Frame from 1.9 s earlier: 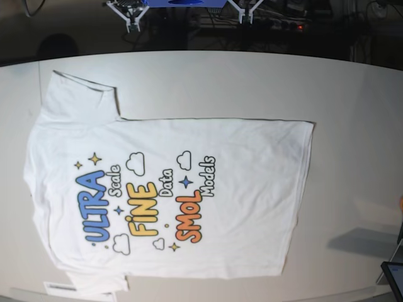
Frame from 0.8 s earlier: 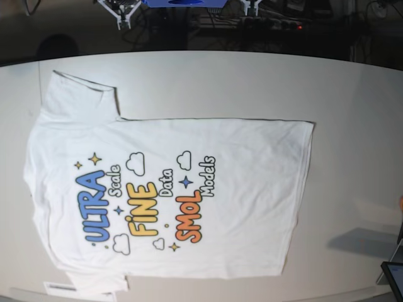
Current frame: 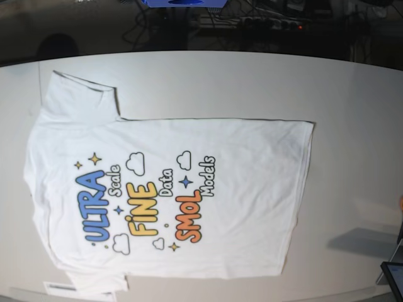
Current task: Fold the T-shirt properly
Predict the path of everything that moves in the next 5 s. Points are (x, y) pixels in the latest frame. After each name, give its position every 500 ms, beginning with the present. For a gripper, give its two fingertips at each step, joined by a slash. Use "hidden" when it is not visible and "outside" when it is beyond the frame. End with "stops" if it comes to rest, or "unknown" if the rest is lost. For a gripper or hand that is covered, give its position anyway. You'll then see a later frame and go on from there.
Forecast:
robot's left gripper: outside (353, 52)/(353, 52) (347, 101)/(347, 101) (338, 102)/(338, 102) (340, 108)/(340, 108) (339, 111)/(339, 111) (339, 110)/(338, 110) (342, 118)/(329, 120) (333, 113)/(322, 118) (308, 126)/(296, 129) (304, 131)/(297, 133)
robot's right gripper: outside (54, 41)/(54, 41) (56, 82)/(43, 82) (37, 82)/(18, 77) (50, 80)/(35, 73) (66, 87)/(51, 82) (70, 86)/(64, 84) (68, 84)/(67, 84) (67, 84)/(66, 84) (73, 87)/(72, 87) (73, 87)/(72, 87)

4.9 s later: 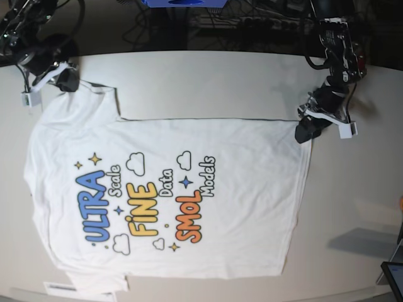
white printed T-shirt: (162, 191) (162, 191) (170, 177) (170, 174) (172, 170) (174, 169) (174, 173) (174, 177) (175, 182) (179, 186) (181, 189)
robot's left gripper: (305, 131)/(294, 135) (300, 128)/(300, 128) (315, 116)/(314, 116) (315, 110)/(314, 110) (329, 112)/(328, 112) (329, 117)/(328, 117) (331, 121)/(330, 121) (332, 127)/(331, 127) (333, 129)/(333, 129) (341, 130)/(341, 130) (341, 141)/(340, 141)
robot's right gripper: (73, 87)/(72, 87) (73, 87)/(72, 87) (59, 82)/(58, 82) (53, 81)/(52, 81) (45, 81)/(44, 81) (50, 92)/(48, 93) (45, 97)/(43, 98) (42, 113)/(41, 114) (42, 126)/(41, 126) (52, 139)/(51, 139) (53, 150)/(51, 151)

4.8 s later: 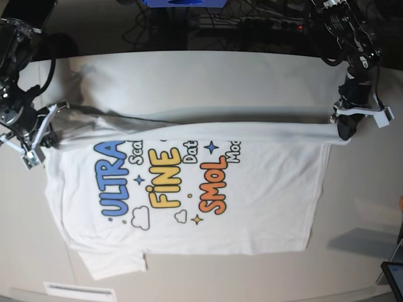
white printed T-shirt: (181, 188) (181, 190) (181, 193) (181, 194) (181, 194) (181, 194) (181, 194) (181, 195) (181, 196) (186, 187) (185, 171)
robot's left gripper: (341, 136)/(340, 136) (343, 153)/(343, 154) (338, 167)/(338, 168) (323, 187)/(323, 187) (345, 195)/(338, 203) (336, 175)/(335, 175) (333, 169)/(333, 169) (322, 183)/(322, 183) (319, 175)/(319, 175) (321, 155)/(321, 155) (321, 127)/(320, 127)
robot's right gripper: (53, 141)/(51, 142) (58, 158)/(57, 158) (72, 165)/(71, 165) (74, 174)/(73, 175) (83, 189)/(61, 196) (83, 163)/(79, 165) (96, 151)/(96, 152) (96, 157)/(96, 157) (100, 158)/(100, 158) (102, 146)/(102, 146) (99, 125)/(98, 125)

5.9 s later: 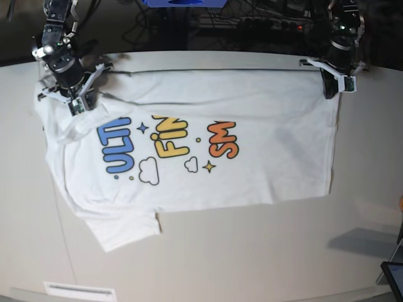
white printed T-shirt: (183, 142) (183, 137) (179, 134) stops
robot's left gripper: (324, 95)/(324, 95) (326, 90)/(326, 90) (337, 95)/(337, 95) (338, 102)/(338, 102) (337, 103)/(337, 103) (338, 109)/(338, 109) (338, 110)/(338, 109) (338, 109)/(338, 109) (338, 111)/(338, 111) (334, 109)/(334, 109) (339, 123)/(335, 123)
robot's right gripper: (89, 102)/(89, 103) (89, 93)/(89, 94) (85, 91)/(85, 91) (76, 98)/(74, 99) (59, 110)/(40, 115) (57, 105)/(57, 105) (59, 104)/(59, 104) (63, 106)/(62, 106) (83, 113)/(82, 114) (91, 147)/(90, 147) (82, 172)/(82, 172)

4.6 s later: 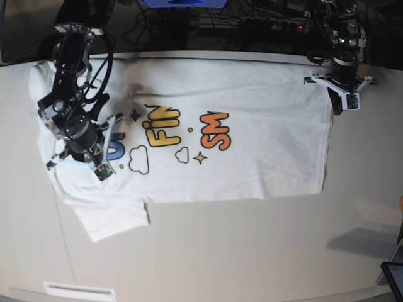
robot's left gripper: (334, 109)/(334, 109) (347, 132)/(338, 132) (359, 156)/(344, 156) (374, 164)/(360, 165) (374, 164)/(359, 165) (374, 164)/(360, 165) (374, 164)/(359, 166) (354, 172)/(335, 173) (337, 183)/(318, 188) (321, 190)/(302, 192) (323, 186)/(304, 189)
robot's right gripper: (96, 159)/(96, 160) (76, 167)/(73, 168) (75, 182)/(51, 193) (74, 198)/(52, 207) (72, 192)/(51, 197) (71, 193)/(56, 197) (67, 194)/(66, 195) stops

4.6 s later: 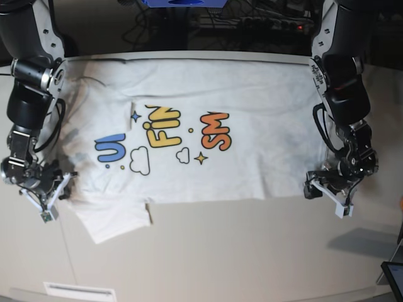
white printed T-shirt: (179, 134) (179, 134) (179, 134) (179, 134) (179, 137) (178, 136) (178, 129) (178, 122) (178, 117) stops
robot's left gripper: (323, 189)/(304, 192) (321, 187)/(302, 189) (308, 188)/(298, 190) (304, 189)/(303, 189) (314, 196)/(313, 196) (316, 188)/(315, 187) (323, 182)/(322, 182) (321, 164)/(320, 163) (317, 146)/(316, 146) (307, 135)/(306, 135) (307, 134)/(306, 133)
robot's right gripper: (66, 193)/(65, 193) (66, 193)/(65, 193) (66, 193)/(65, 193) (66, 194)/(65, 194) (62, 204)/(61, 204) (50, 204)/(48, 204) (38, 192)/(37, 192) (36, 173)/(34, 173) (45, 160)/(44, 160) (45, 155)/(44, 155) (44, 150)/(38, 151)

